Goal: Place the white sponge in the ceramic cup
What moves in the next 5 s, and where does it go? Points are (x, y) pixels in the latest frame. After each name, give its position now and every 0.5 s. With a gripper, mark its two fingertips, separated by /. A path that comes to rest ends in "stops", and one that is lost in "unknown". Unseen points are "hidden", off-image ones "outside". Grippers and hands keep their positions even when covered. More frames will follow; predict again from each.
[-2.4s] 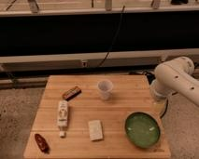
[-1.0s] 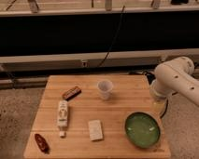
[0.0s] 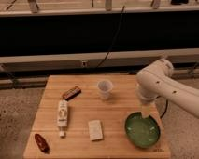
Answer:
robot's right gripper: (142, 118)/(133, 96) (135, 119)/(123, 98) (128, 119)/(113, 101) (123, 121)/(106, 104) (118, 125)/(99, 111) (117, 129)/(97, 115) (115, 133)/(95, 120) (111, 135)/(91, 124) (109, 136)/(89, 126) (108, 136)/(88, 128) (108, 137)/(88, 129)

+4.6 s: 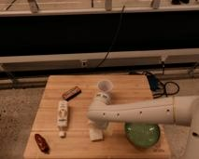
robot's right gripper: (109, 136)/(88, 128) (108, 137)/(88, 129) (108, 137)/(88, 130) (108, 137)/(87, 130) (108, 138)/(87, 131) (108, 138)/(87, 131) (108, 138)/(87, 132) (108, 138)/(87, 132) (108, 139)/(87, 133) stops

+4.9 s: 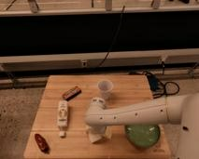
robot's right gripper: (108, 140)/(87, 134) (107, 140)/(86, 135) (107, 140)/(86, 135) (107, 141)/(86, 135) (107, 141)/(85, 136) (106, 142)/(85, 136) (104, 142)/(87, 137) (103, 142)/(87, 138) (96, 140)/(92, 139) (96, 139)/(94, 139) (96, 133)/(95, 132)

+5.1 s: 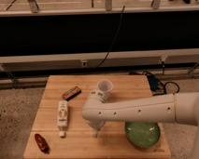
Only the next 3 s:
white sponge: (95, 127) (96, 121) (96, 113) (97, 106) (100, 101) (101, 96) (104, 93)
robot's right gripper: (96, 131)/(95, 131) (98, 125)/(93, 124) (97, 116)/(95, 116) (97, 110)/(95, 110) (100, 105)/(98, 105) (102, 101)/(100, 100) (106, 96)/(104, 96)

